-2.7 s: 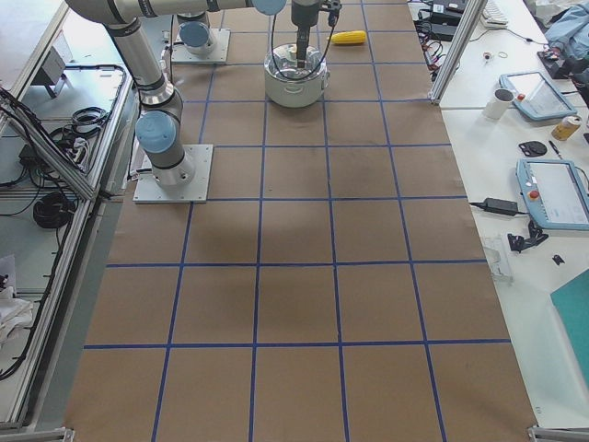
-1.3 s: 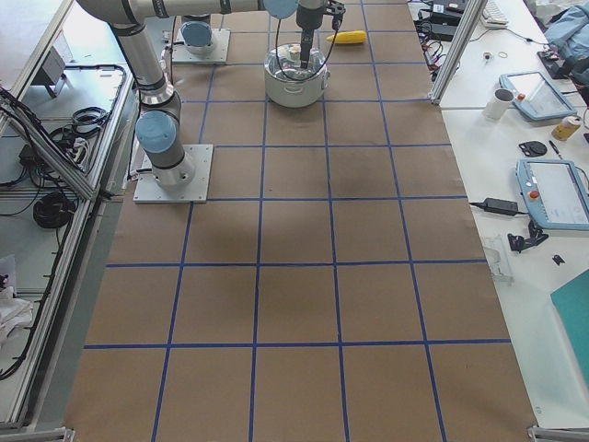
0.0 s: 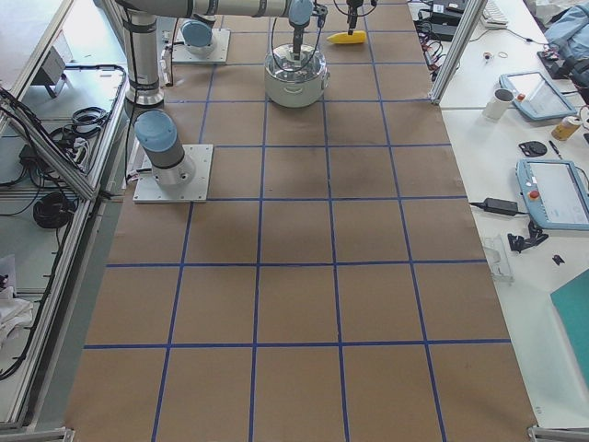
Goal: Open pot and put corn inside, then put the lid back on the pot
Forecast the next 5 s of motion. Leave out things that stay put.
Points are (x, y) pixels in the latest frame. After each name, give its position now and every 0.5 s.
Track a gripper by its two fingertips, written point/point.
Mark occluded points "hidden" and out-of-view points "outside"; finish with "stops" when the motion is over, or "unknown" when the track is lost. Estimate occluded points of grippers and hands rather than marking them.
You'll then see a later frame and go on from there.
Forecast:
glass pot lid: (295, 63) (295, 63) (296, 61) (299, 54) (301, 50) (303, 62) (302, 67) stops
yellow corn cob: (347, 38) (347, 38) (347, 33) (349, 18) (351, 4) (347, 5) (332, 26) (320, 42) (311, 52) (302, 62) (298, 70)
robot's left gripper: (349, 31)/(351, 40) (347, 40)/(348, 49) (346, 45)/(347, 50) (351, 29)/(352, 33) (349, 14)/(350, 17) (347, 13)/(348, 17) (334, 35)/(335, 39) (312, 50)/(312, 55) (302, 61)/(302, 65) (298, 63)/(299, 67) (295, 53)/(295, 66)
robot's right gripper: (299, 47)/(297, 61) (296, 52)/(294, 62) (296, 52)/(295, 60) (298, 45)/(297, 53) (302, 37)/(301, 46) (304, 50)/(305, 59) (302, 54)/(302, 63) stops

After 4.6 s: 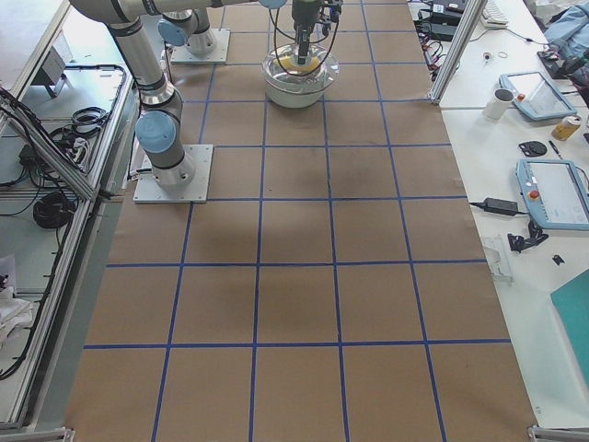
glass pot lid: (300, 69) (300, 69) (300, 69) (298, 63) (296, 52) (295, 54) (295, 58) (295, 62) stops
robot's left gripper: (297, 60)/(298, 68) (297, 51)/(297, 64) (315, 27)/(316, 39) (324, 5)/(324, 17) outside/(327, 7) outside/(324, 3) outside/(325, 2) stops
robot's right gripper: (301, 53)/(302, 63) (301, 54)/(301, 63) (301, 54)/(301, 63) (301, 48)/(300, 57) (297, 40)/(296, 48) (294, 43)/(292, 50) (295, 47)/(294, 54) stops

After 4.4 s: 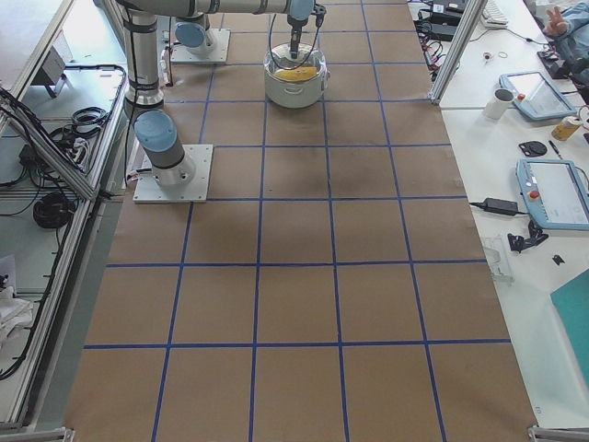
robot's right gripper: (296, 52)/(294, 59) (296, 51)/(295, 59) (297, 51)/(295, 59) (297, 49)/(295, 60) (297, 51)/(295, 59) (297, 52)/(295, 59) (296, 52)/(295, 59) (297, 52)/(295, 59) (296, 53)/(295, 60) (297, 51)/(295, 61) (306, 37)/(302, 52)

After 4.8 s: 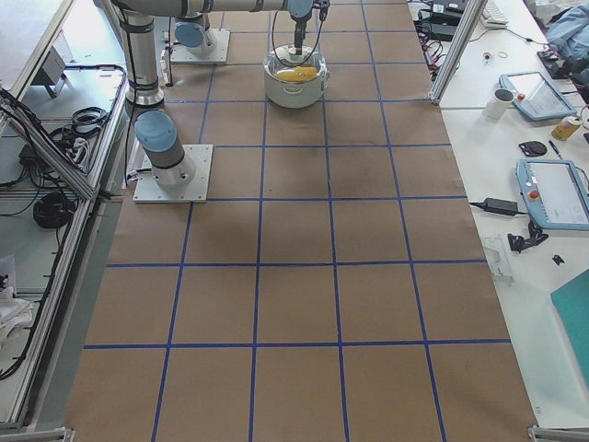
robot's right gripper: (302, 41)/(299, 56) (308, 34)/(305, 50) (308, 36)/(306, 52) (309, 38)/(308, 54) (311, 42)/(310, 59) stops

